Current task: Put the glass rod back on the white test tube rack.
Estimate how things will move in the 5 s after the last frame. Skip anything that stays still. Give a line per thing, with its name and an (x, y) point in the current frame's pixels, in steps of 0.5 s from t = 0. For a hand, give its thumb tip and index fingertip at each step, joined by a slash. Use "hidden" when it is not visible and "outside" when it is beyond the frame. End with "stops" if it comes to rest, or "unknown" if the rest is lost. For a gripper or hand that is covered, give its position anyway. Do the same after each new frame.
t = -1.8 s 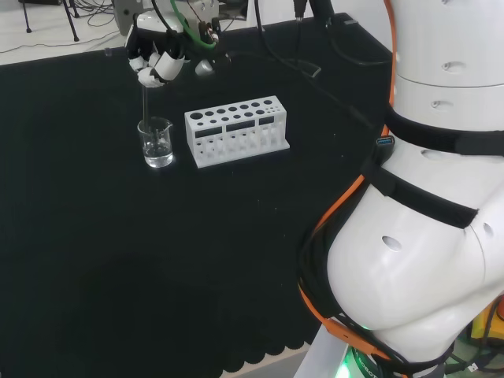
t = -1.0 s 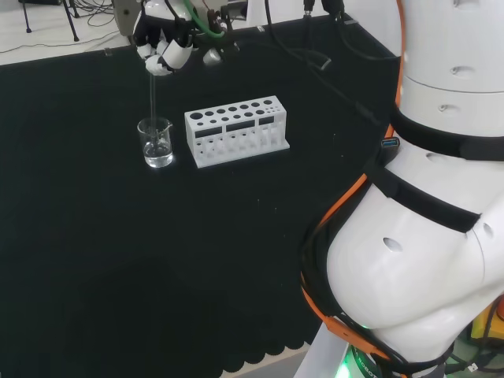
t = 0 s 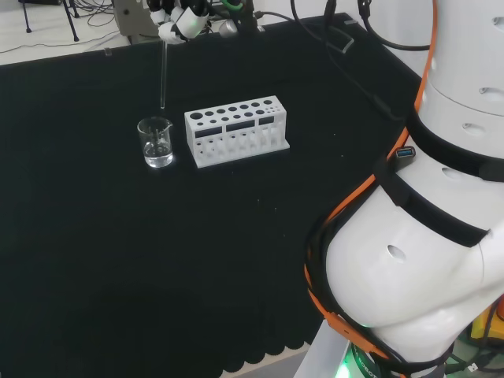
glass rod: (164, 65) (170, 54) (188, 43) (202, 38) (212, 30) (222, 23) (239, 16) (256, 24) (257, 34) (257, 46) (256, 52)
five-fingered robot hand: (163, 35)/(165, 25) (169, 22)/(171, 13) (188, 11)/(190, 2) (202, 6)/(204, 0) outside outside outside (264, 0)/(265, 0) (262, 3)/(263, 0) (260, 15)/(261, 6) (258, 21)/(259, 12)

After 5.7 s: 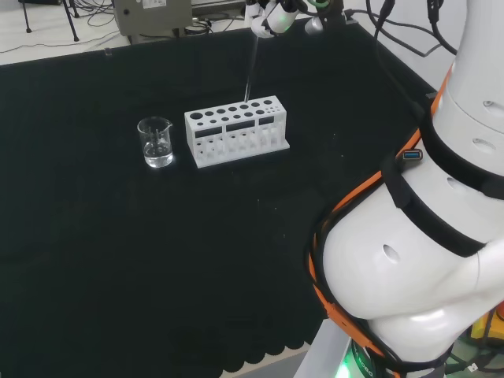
glass rod: (254, 58) (254, 61) (250, 64) (245, 66) (239, 69) (236, 71) (235, 70) (241, 68) (242, 71) (242, 72) (241, 77)
five-fingered robot hand: (256, 28)/(257, 19) (256, 30)/(257, 20) (253, 34)/(254, 24) (246, 37)/(248, 27) (240, 39)/(241, 30) (237, 41)/(238, 31) (236, 40)/(238, 31) (242, 38)/(244, 29) (245, 42)/(247, 32) (244, 43)/(246, 33) (243, 47)/(244, 38)

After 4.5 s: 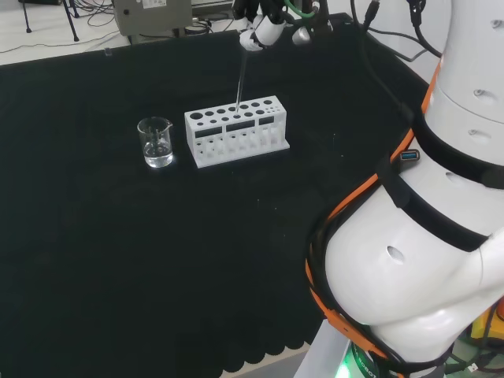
glass rod: (242, 72) (241, 77) (239, 88) (236, 97) (233, 100) (232, 102) (234, 104) (237, 103) (234, 103) (236, 103) (238, 103)
five-fingered robot hand: (244, 43)/(246, 33) (243, 47)/(244, 38) (239, 60)/(240, 50) (233, 68)/(235, 60) (228, 71)/(229, 63) (222, 74)/(223, 65) (225, 76)/(226, 68) (233, 75)/(234, 66) (228, 75)/(229, 66) (232, 74)/(232, 65) (239, 73)/(236, 61)

